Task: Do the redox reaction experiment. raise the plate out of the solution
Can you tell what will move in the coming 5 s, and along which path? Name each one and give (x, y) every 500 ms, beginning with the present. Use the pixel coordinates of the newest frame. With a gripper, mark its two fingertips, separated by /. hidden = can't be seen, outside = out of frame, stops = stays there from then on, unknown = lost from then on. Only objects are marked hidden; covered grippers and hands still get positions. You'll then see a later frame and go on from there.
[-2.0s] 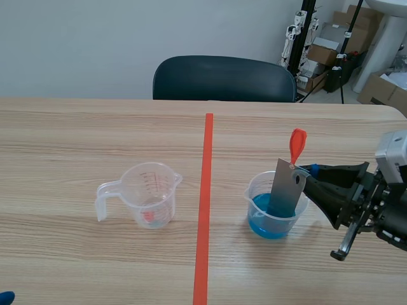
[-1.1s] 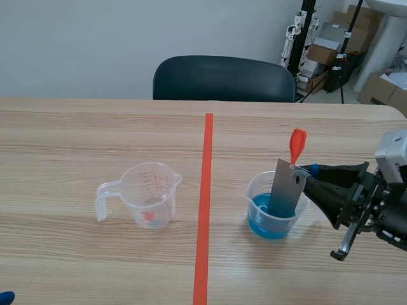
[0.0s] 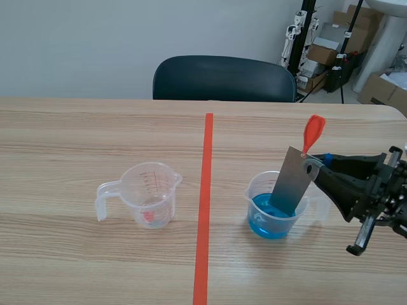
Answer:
metal plate with orange clip: (293, 172) (302, 148) (307, 130) (312, 113) (317, 95) (318, 86) (315, 95) stops
robot's left gripper: outside outside outside (1, 139)/(1, 139) (120, 145)/(120, 145) (178, 126)/(178, 126) (214, 114)/(214, 114) (256, 125)/(256, 125) (265, 125)/(265, 125) stops
robot's right gripper: (315, 162)/(315, 162) (324, 138)/(325, 137) (334, 116)/(334, 115) (339, 96)/(339, 96) (345, 71)/(346, 71) (345, 60)/(345, 60) (339, 71)/(340, 70) stops

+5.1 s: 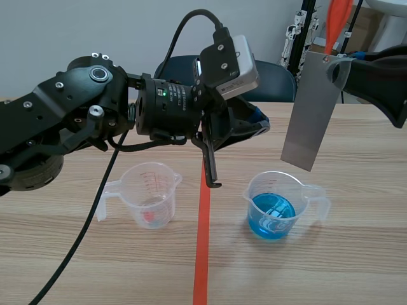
robot's left gripper: (265, 125)/(265, 125) (258, 128)/(258, 128) (235, 140)/(235, 140) (226, 140)/(226, 140) stops

